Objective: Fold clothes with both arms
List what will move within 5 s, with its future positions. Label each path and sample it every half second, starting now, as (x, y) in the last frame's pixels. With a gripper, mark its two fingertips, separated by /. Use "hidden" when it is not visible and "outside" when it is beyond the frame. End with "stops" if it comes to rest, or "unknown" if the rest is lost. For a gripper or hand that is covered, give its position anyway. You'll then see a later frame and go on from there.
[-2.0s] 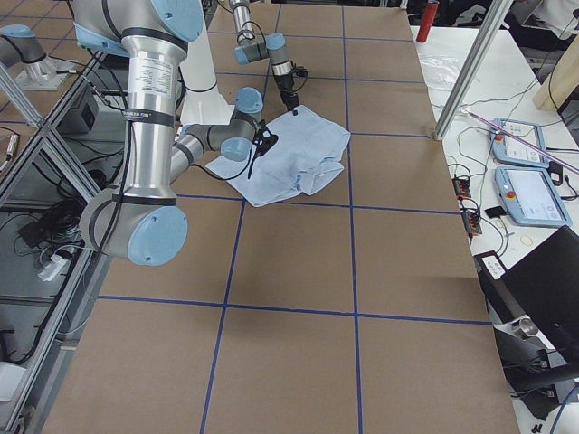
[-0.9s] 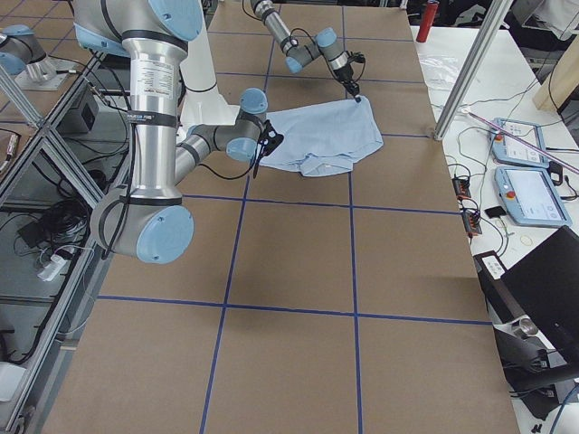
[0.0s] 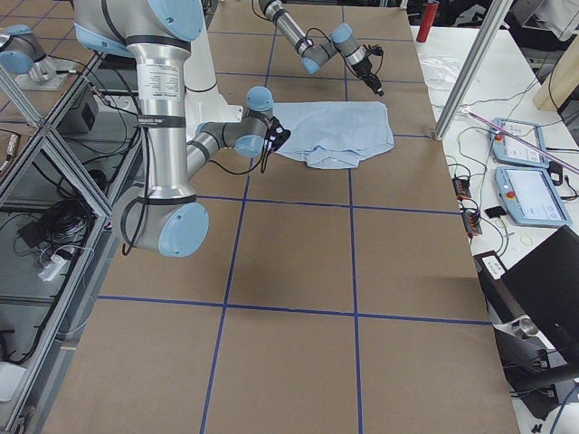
robot's left gripper: (372, 88)/(377, 90) (367, 86)/(372, 88) (367, 87)/(372, 89) (366, 88)/(371, 89) (366, 88)/(371, 90) (365, 88)/(370, 89) (342, 88)/(347, 87) (302, 94)/(308, 94) (279, 102)/(285, 103) (274, 104)/(280, 106) (273, 105)/(278, 106)
robot's right gripper: (277, 135)/(263, 150) (280, 133)/(264, 146) (278, 132)/(262, 144) (279, 135)/(264, 146) (276, 141)/(268, 146) (272, 140)/(272, 141) stops

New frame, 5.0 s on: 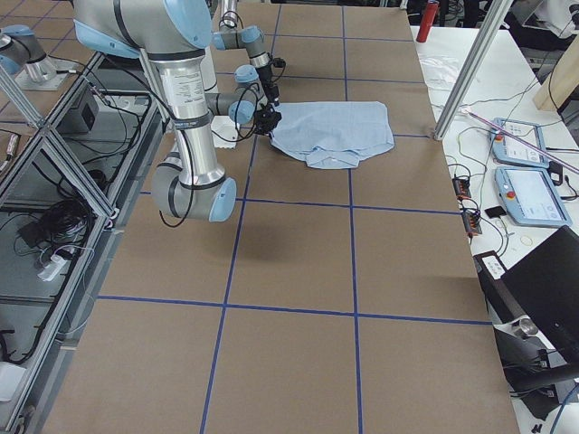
light blue shirt: (331, 133) (331, 133) (331, 133) (331, 133) (331, 132) (329, 131) (329, 131) (336, 132) (342, 133) (346, 134) (350, 135)
robot's left gripper: (273, 105)/(278, 106) (271, 104)/(276, 105) (268, 104)/(273, 106) (266, 106)/(270, 108) (268, 105)/(268, 105) (267, 97)/(267, 97) (273, 74)/(273, 74) (306, 69)/(306, 69) (326, 74)/(326, 74) (356, 82)/(357, 82) (371, 91)/(371, 91)
robot's right gripper: (272, 137)/(272, 137) (272, 137)/(272, 137) (272, 137)/(272, 137) (272, 137)/(272, 137) (272, 137)/(272, 137) (272, 130)/(272, 130) (281, 115)/(281, 115) (313, 110)/(313, 111) (335, 115)/(335, 115) (365, 119)/(365, 120) (377, 132)/(377, 132)

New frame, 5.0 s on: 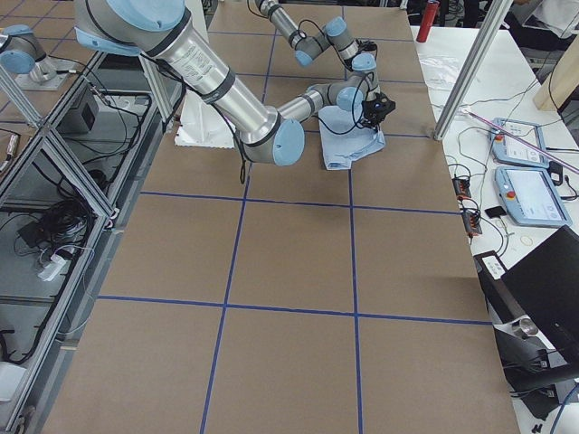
robot's left gripper: (371, 91)/(371, 91) (375, 88)/(380, 90) (377, 70)/(381, 76) (379, 35)/(375, 43) outside/(369, 7) outside outside outside outside outside outside
robot's right gripper: (377, 131)/(377, 131) (391, 140)/(379, 150) (404, 166)/(394, 182) (411, 203)/(411, 226) (409, 249)/(415, 279) (383, 256)/(388, 287) (378, 243)/(386, 272) (378, 236)/(387, 265) (376, 229)/(386, 257) stops

